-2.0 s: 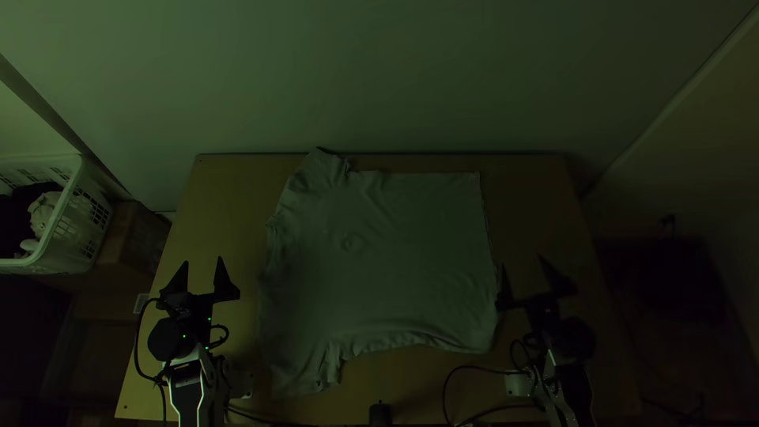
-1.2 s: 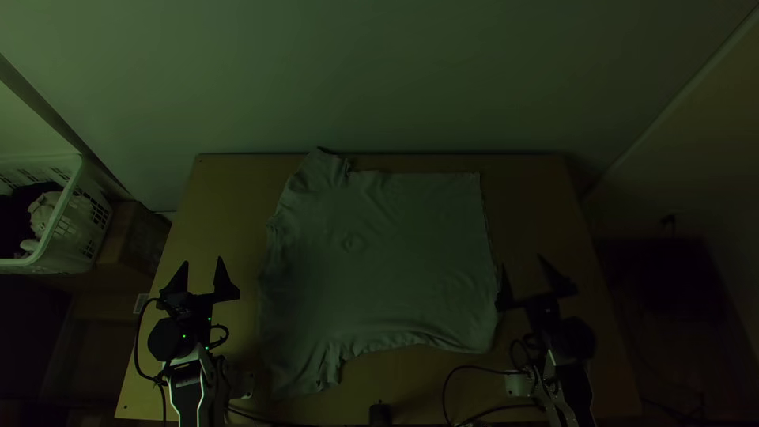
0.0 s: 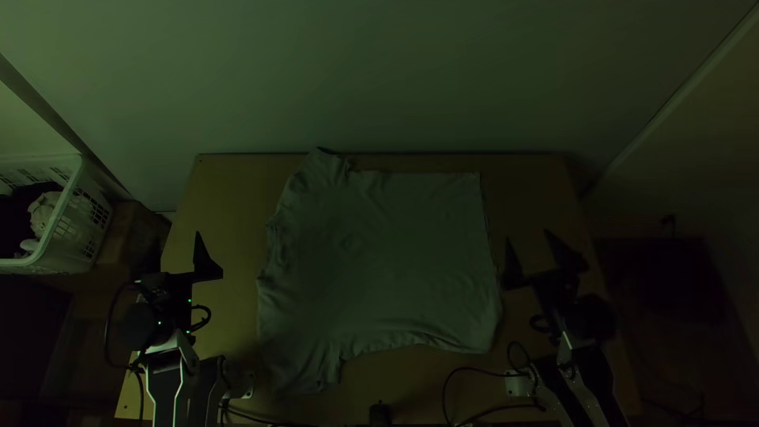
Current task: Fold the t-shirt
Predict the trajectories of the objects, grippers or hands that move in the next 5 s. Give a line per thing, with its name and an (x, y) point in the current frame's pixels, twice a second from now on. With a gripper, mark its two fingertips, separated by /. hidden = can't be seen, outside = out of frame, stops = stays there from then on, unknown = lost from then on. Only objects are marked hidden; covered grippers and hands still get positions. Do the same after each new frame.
robot's left gripper: (160, 234)/(204, 230) (161, 155)/(208, 156) (203, 114)/(247, 121) (234, 114)/(271, 119) (261, 127)/(291, 128) (275, 147)/(302, 147) (283, 164)/(308, 167) stops
robot's right gripper: (504, 237)/(544, 227) (508, 173)/(550, 166) (502, 131)/(541, 127) (491, 123)/(526, 122) (480, 130)/(512, 133) (471, 144)/(500, 149) (468, 148)/(496, 153) (466, 159)/(494, 164) (465, 167)/(492, 173) stops

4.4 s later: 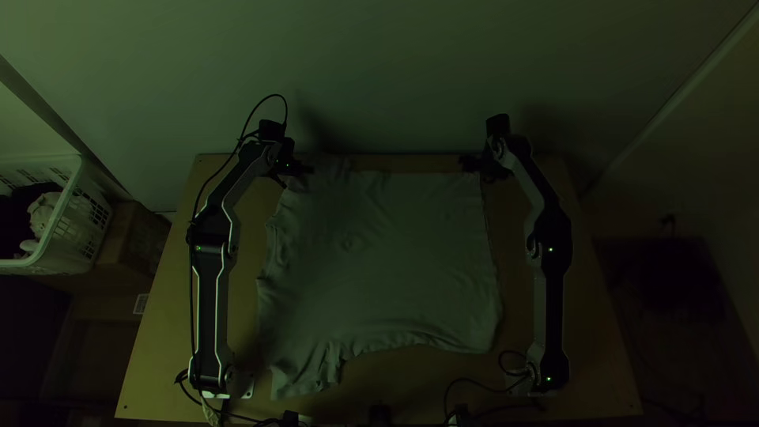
light grey t-shirt: (375, 266) (374, 264) (374, 263) (374, 261) (374, 260) (373, 269) (372, 278) (372, 284) stops
robot's left gripper: (287, 167)/(311, 172) (286, 167)/(311, 172) (282, 153)/(308, 156) (291, 146)/(291, 146) (281, 151)/(281, 151) (274, 169)/(274, 169) (265, 193)/(265, 193) (264, 221)/(264, 221) (254, 243)/(283, 248) (245, 246)/(275, 253) (240, 289)/(272, 297)
robot's right gripper: (465, 167)/(491, 173) (463, 169)/(489, 175) (463, 159)/(489, 165) (466, 155)/(492, 161) (471, 156)/(500, 159) (475, 169)/(504, 171) (476, 188)/(507, 188) (480, 211)/(511, 211) (484, 226)/(515, 225) (503, 228)/(538, 229) (503, 254)/(541, 255)

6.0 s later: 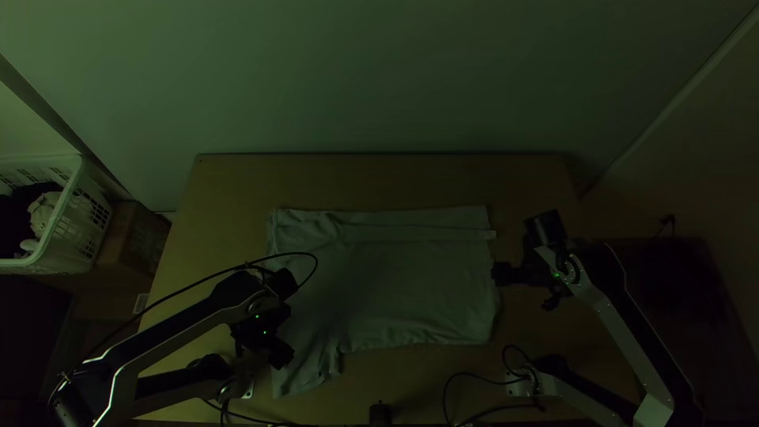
light grey t-shirt: (372, 286) (372, 286) (372, 286) (372, 286) (372, 286) (372, 285) (372, 284) (373, 282) (374, 277) (374, 263) (374, 249)
robot's left gripper: (253, 349)/(281, 369) (258, 353)/(283, 376) (276, 343)/(300, 363) (263, 336)/(289, 356) (256, 344)/(283, 363) (259, 350)/(286, 369) (270, 342)/(295, 363) (255, 322)/(281, 337) (246, 316)/(272, 329) (244, 283)/(272, 293) (245, 249)/(273, 256)
robot's right gripper: (496, 274)/(533, 273) (486, 289)/(520, 288) (483, 318)/(516, 315) (479, 331)/(511, 326) (478, 332)/(511, 326) (479, 338)/(511, 331) (472, 337)/(503, 330) (469, 335)/(500, 327) (464, 326)/(494, 318) (468, 296)/(499, 290) (462, 265)/(492, 261)

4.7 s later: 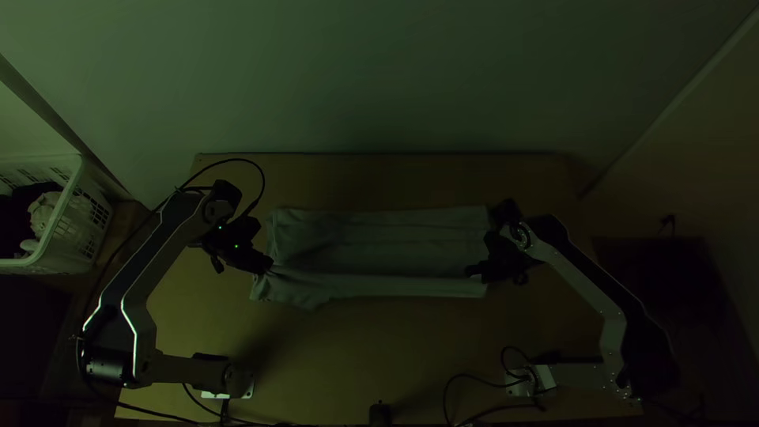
light grey t-shirt: (374, 255) (374, 244) (374, 243) (375, 241) (376, 240) (376, 240) (376, 240) (376, 241) (376, 242) (314, 240) (280, 235)
robot's left gripper: (246, 270)/(274, 279) (246, 237)/(274, 244) (255, 219)/(282, 224) (254, 213)/(278, 211) (241, 221)/(260, 213) (245, 239)/(261, 231) (264, 245)/(278, 237) (302, 237)/(321, 233) (301, 242)/(324, 240) (219, 238)/(245, 232) (199, 219)/(230, 218)
robot's right gripper: (466, 284)/(497, 278) (460, 250)/(490, 246) (456, 223)/(484, 221) (468, 211)/(497, 207) (480, 192)/(510, 190) (494, 166)/(527, 166) (490, 169)/(525, 168) (492, 170)/(527, 169) (491, 189)/(526, 187) (488, 196)/(522, 195) (490, 203)/(524, 202)

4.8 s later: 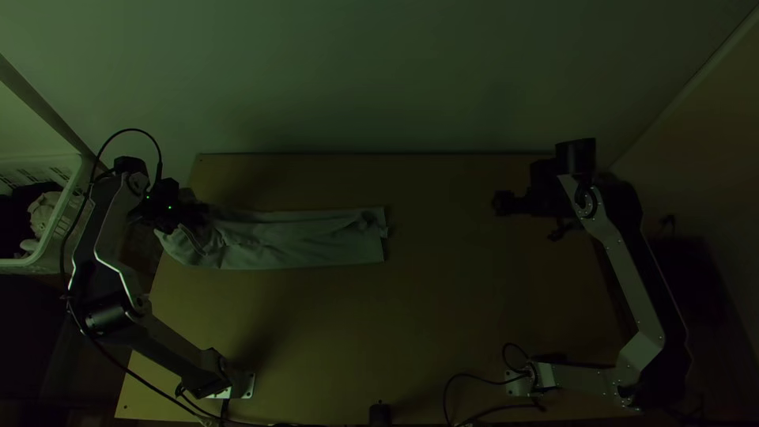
light grey t-shirt: (272, 237) (292, 232) (317, 231) (326, 233) (330, 235) stops
robot's left gripper: (186, 225)/(216, 220) (229, 209)/(261, 213) (279, 205)/(311, 213) (322, 215)/(352, 225) (364, 227)/(394, 231) (316, 203)/(346, 207) (247, 167)/(280, 167) (178, 162)/(218, 160) (157, 197)/(200, 194) (165, 231)/(208, 229) (181, 248)/(222, 247)
robot's right gripper: (488, 202)/(522, 200) (500, 205)/(534, 205) (506, 215)/(542, 216) (506, 222)/(541, 222) (503, 225)/(537, 224) (504, 208)/(539, 207) (524, 166)/(563, 165) (578, 150)/(626, 152) (587, 209)/(640, 208) (559, 238)/(605, 238) (539, 247)/(576, 250)

